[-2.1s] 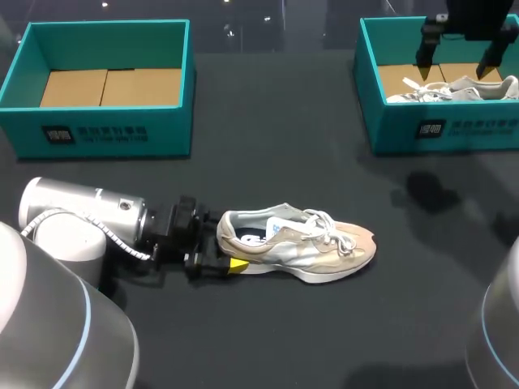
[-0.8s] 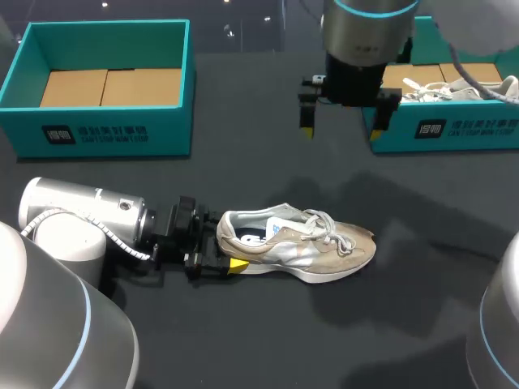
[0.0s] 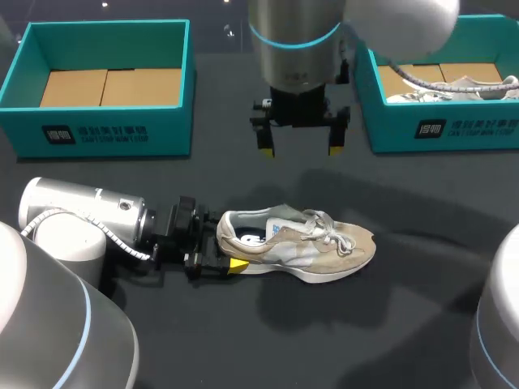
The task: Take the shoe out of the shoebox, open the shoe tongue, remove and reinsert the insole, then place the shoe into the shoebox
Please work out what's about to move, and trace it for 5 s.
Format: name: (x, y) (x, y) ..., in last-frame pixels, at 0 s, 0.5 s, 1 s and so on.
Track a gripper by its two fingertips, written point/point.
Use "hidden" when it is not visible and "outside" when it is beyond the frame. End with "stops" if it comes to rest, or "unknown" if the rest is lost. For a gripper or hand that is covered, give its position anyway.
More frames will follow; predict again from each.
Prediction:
robot's right gripper: (273, 156)/(325, 154) (252, 186)/(301, 182) (250, 210)/(297, 203) (250, 223)/(295, 213) (254, 229)/(298, 218) (259, 235)/(300, 221) (264, 244)/(302, 230) (277, 240)/(306, 230) (273, 238)/(300, 229) (282, 233)/(297, 228) (296, 223)/(297, 223)

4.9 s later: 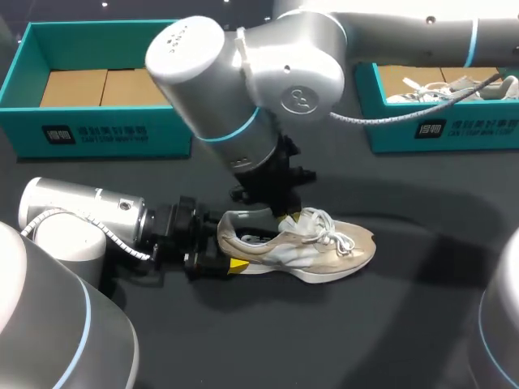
robot's right gripper: (292, 222)/(294, 221) (307, 221)/(309, 221) (330, 222)/(331, 222) (351, 226)/(353, 226) (363, 230)/(370, 230) (365, 227)/(383, 229) (346, 201)/(366, 199) (307, 184)/(310, 182) (285, 189)/(286, 188) (251, 203)/(251, 203) (248, 205)/(248, 205)

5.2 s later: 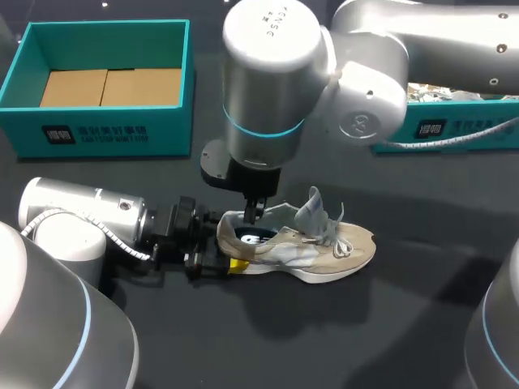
robot's right gripper: (254, 218)/(254, 218) (255, 222)/(255, 221) (255, 233)/(255, 233) (264, 241)/(264, 240) (282, 242)/(282, 242) (285, 249)/(289, 235) (284, 253)/(287, 240) (284, 253)/(284, 251) (288, 253)/(288, 251) (293, 246)/(293, 244) (291, 236)/(291, 234)

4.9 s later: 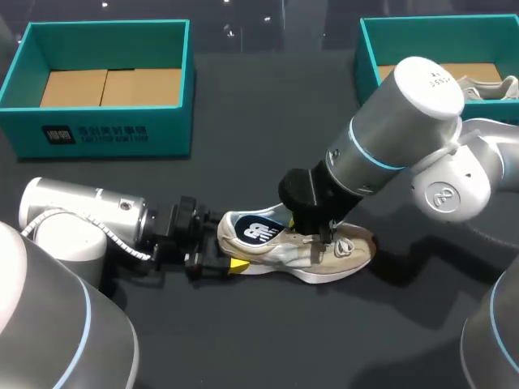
black insole with white logo: (295, 241) (294, 235) (280, 231) (267, 226) (264, 225) (264, 225) (262, 224) (252, 220) (240, 211) (233, 184) (242, 173)
robot's right gripper: (292, 238)/(291, 236) (290, 230)/(289, 228) (267, 222)/(266, 220) (260, 225)/(255, 211) (260, 224)/(255, 206) (253, 226)/(251, 213) (248, 230)/(246, 220) (233, 221)/(232, 219) (219, 211)/(219, 210) (216, 180)/(215, 178) (219, 161)/(218, 159)

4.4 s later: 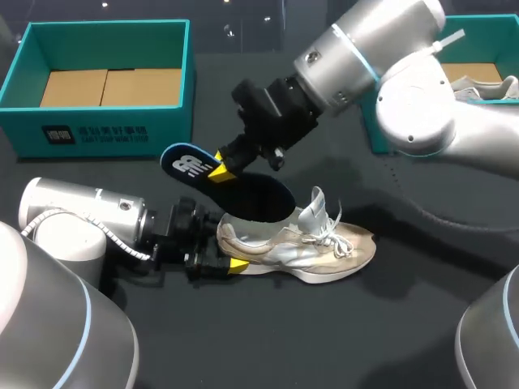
black insole with white logo: (231, 186) (240, 175) (249, 165) (269, 172) (294, 190) (320, 208) (327, 212) stops
robot's left gripper: (249, 232)/(247, 265) (249, 232)/(247, 265) (249, 232)/(247, 265) (249, 232)/(247, 265) (249, 232)/(247, 265) (249, 232)/(247, 265) (249, 232)/(247, 264) (249, 229)/(247, 265) (239, 226)/(235, 263) (231, 221)/(225, 257) (229, 211)/(222, 247)
robot's right gripper: (211, 182)/(210, 180) (217, 170)/(216, 168) (236, 156)/(236, 154) (258, 158)/(257, 156) (290, 176)/(290, 174) (308, 191)/(308, 189) (320, 195)/(320, 193) stops

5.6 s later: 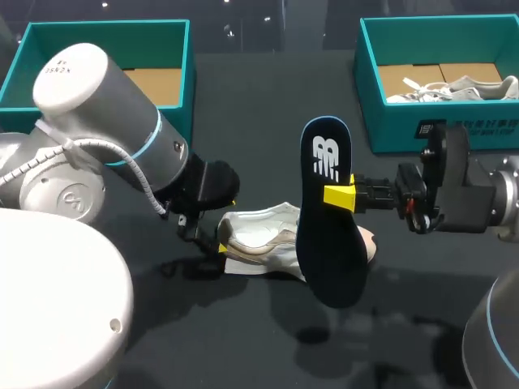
beige and white sneaker: (296, 245) (296, 245) (296, 245) (296, 245) (296, 245) (296, 245) (295, 245) (283, 236) (275, 230) (263, 226) (253, 231)
robot's left gripper: (229, 209)/(223, 250) (233, 207)/(226, 247) (250, 193)/(243, 233) (269, 193)/(266, 226) (281, 205)/(280, 227) (282, 219)/(280, 235) (281, 230)/(281, 232) (278, 217)/(278, 218) (274, 212)/(273, 213) (267, 206)/(266, 207) (263, 211)/(261, 211)

